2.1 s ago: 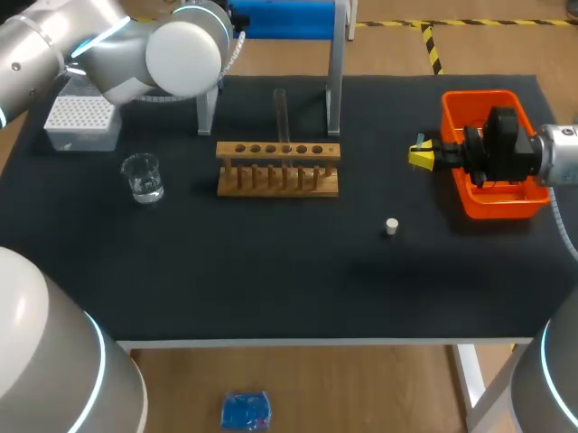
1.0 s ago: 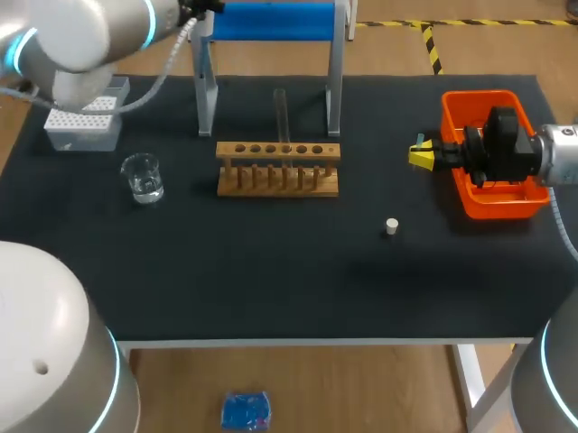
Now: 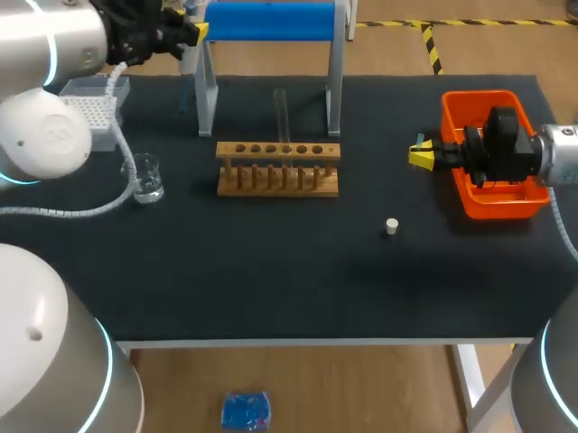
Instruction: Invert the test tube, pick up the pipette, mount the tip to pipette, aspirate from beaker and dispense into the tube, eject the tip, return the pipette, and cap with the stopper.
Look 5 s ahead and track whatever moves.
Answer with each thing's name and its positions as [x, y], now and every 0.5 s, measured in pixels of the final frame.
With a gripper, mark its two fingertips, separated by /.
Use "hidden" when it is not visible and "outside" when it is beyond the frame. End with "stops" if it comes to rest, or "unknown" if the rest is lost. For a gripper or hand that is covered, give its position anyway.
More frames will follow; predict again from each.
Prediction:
white and blue pipette: [191, 45] [223, 45] [256, 45] [286, 54] [308, 67] [315, 72] stops
translucent blue pipette tip: [418, 149] [418, 149] [418, 149] [418, 149] [418, 149] [418, 149] [418, 149] [406, 151] [377, 155] [350, 161] [331, 165]
robot's left gripper: [195, 19]/[205, 26] [199, 18]/[207, 26] [268, 19]/[269, 30] [303, 29]/[301, 39] [324, 46]/[324, 56] [329, 53]/[330, 63] stops
robot's right gripper: [406, 156]/[406, 154] [406, 156]/[406, 154] [406, 156]/[406, 154] [406, 156]/[406, 154] [406, 156]/[406, 154] [406, 156]/[406, 154] [406, 156]/[406, 154] [406, 156]/[406, 154] [369, 156]/[369, 154] [341, 164]/[340, 161] [323, 167]/[322, 164]

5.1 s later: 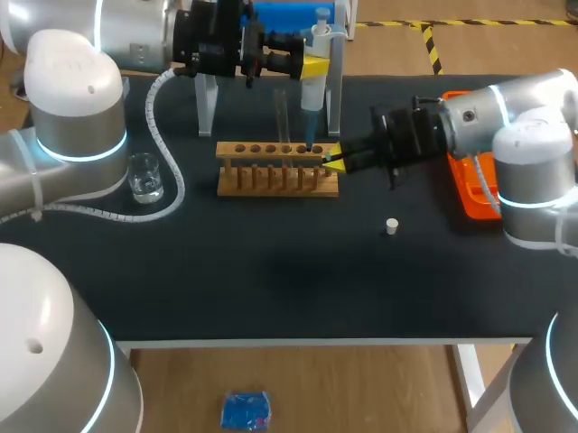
translucent blue pipette tip: [328, 165] [315, 160] [313, 158] [310, 157] [309, 158] [308, 161] [307, 163] [306, 164] [302, 163] stops
robot's right gripper: [319, 167]/[319, 163] [308, 162]/[307, 159] [304, 162]/[303, 159] [303, 162]/[302, 159] [302, 163]/[301, 160] [302, 165]/[301, 162] [299, 167]/[299, 164] [298, 168]/[297, 165] [291, 165]/[291, 162] [291, 163]/[292, 160] [288, 159]/[288, 157]

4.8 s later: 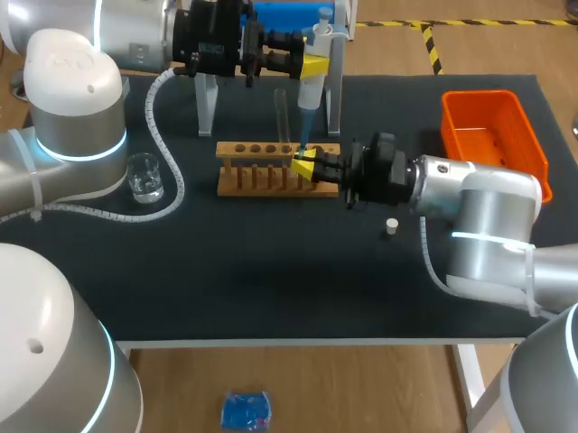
white and blue pipette: [313, 71] [314, 68] [314, 70] [314, 71] [314, 72] [314, 72] [306, 71] [285, 69] [211, 66] [149, 65] [134, 68]
translucent blue pipette tip: [300, 162] [302, 157] [303, 158] [303, 159] [303, 161] [303, 161] [296, 158] [278, 155] [216, 150] [165, 146] [154, 148]
robot's left gripper: [328, 51]/[329, 61] [329, 48]/[329, 58] [329, 50]/[329, 60] [328, 51]/[329, 62] [328, 51]/[329, 62] [328, 51]/[329, 62] [328, 51]/[329, 62] [301, 45]/[302, 56] [217, 40]/[218, 50] [148, 45]/[150, 54] [128, 48]/[129, 57]
robot's right gripper: [288, 161]/[289, 159] [289, 156]/[290, 154] [293, 151]/[293, 146] [301, 168]/[303, 130] [324, 178]/[320, 138] [331, 181]/[325, 141] stops

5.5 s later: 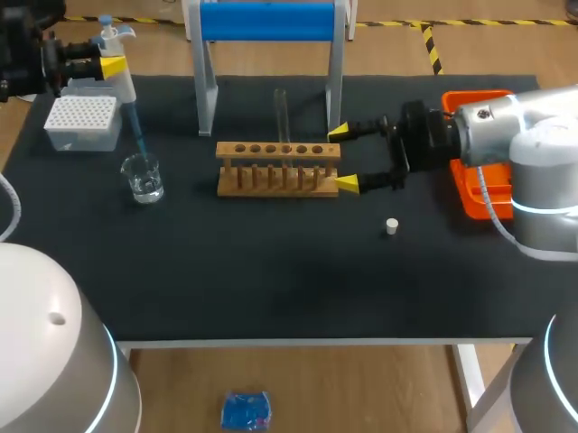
white and blue pipette: [119, 72] [118, 72] [118, 72] [118, 72] [118, 72] [118, 72] [118, 72] [118, 72] [118, 72] [116, 77] [114, 82]
robot's left gripper: [123, 50]/[125, 59] [122, 50]/[124, 59] [122, 50]/[124, 59] [123, 50]/[124, 58] [122, 49]/[124, 58] [122, 49]/[124, 58] [123, 49]/[124, 58] [123, 49]/[125, 58] [123, 49]/[125, 58] [122, 53]/[124, 61] [115, 59]/[117, 67]
robot's right gripper: [331, 181]/[325, 142] [331, 182]/[325, 142] [331, 182]/[325, 142] [295, 193]/[295, 153] [246, 202]/[254, 163] [217, 209]/[229, 170] [194, 206]/[209, 170] [181, 204]/[197, 168] stops

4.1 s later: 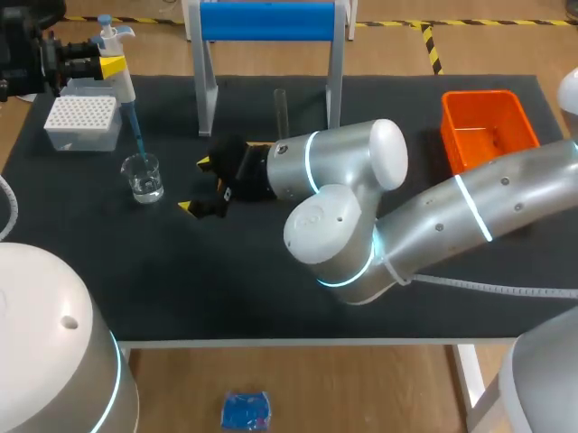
white and blue pipette: [118, 72] [116, 78] [113, 83] [113, 89] [115, 94] [117, 98] stops
translucent blue pipette tip: [142, 151] [141, 156] [141, 161] [141, 165] [143, 168] [143, 171] stops
robot's left gripper: [123, 49]/[125, 58] [120, 54]/[122, 63] [114, 61]/[117, 69] [116, 66]/[119, 73] [118, 72]/[120, 79] [120, 78]/[122, 84] stops

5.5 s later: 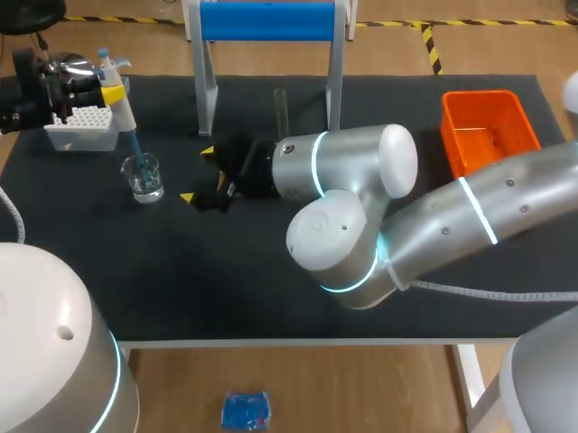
robot's right gripper: [182, 196]/[200, 159] [176, 140]/[195, 98] [167, 74]/[181, 28] [130, 45]/[136, 6] [104, 49]/[108, 14] stops

